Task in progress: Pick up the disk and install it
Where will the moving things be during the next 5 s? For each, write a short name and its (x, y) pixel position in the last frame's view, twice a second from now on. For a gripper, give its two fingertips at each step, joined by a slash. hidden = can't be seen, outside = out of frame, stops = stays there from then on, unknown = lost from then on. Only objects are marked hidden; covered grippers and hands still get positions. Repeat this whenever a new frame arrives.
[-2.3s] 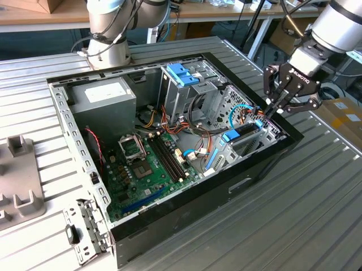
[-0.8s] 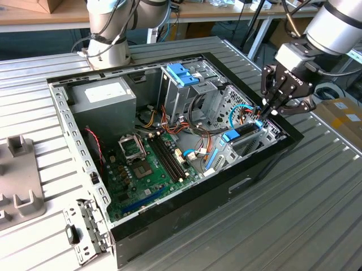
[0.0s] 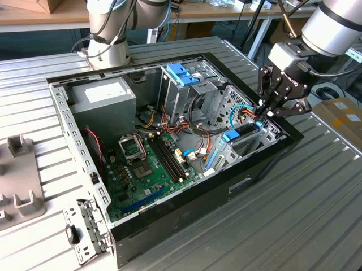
gripper: (261, 114)/(263, 116) (258, 116)/(260, 118) (255, 118)/(257, 121) (254, 119)/(256, 121) stops

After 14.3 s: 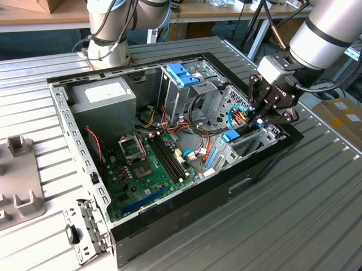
gripper: (253, 121)/(254, 124) (252, 123)/(254, 125) (252, 123)/(254, 125) (252, 123)/(254, 126) (251, 122)/(255, 127) (253, 119)/(257, 124) (254, 117)/(258, 121) (255, 115)/(259, 119) (258, 116)/(258, 116) (262, 115)/(262, 115) (265, 113)/(265, 113)

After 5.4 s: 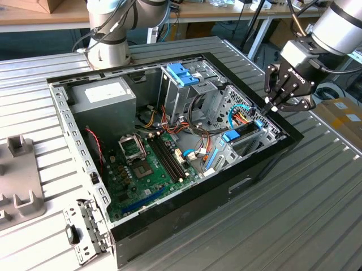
gripper: (267, 112)/(267, 112) (268, 112)/(268, 112) (268, 112)/(268, 112) (268, 112)/(268, 112) (266, 109)/(270, 114) (264, 107)/(273, 117) (266, 104)/(275, 114) (266, 102)/(275, 112) (262, 103)/(271, 113) (259, 104)/(268, 115) (255, 105)/(264, 116)

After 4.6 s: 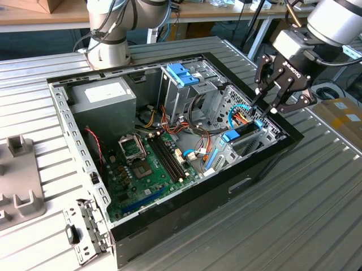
gripper: (258, 104)/(267, 115) (254, 106)/(263, 116) (253, 106)/(262, 117) (253, 107)/(262, 117) (257, 111)/(258, 113) (256, 111)/(258, 113) (257, 112)/(258, 114) (255, 114)/(256, 117) (251, 118)/(253, 120) (249, 120)/(251, 122) (249, 120)/(251, 122)

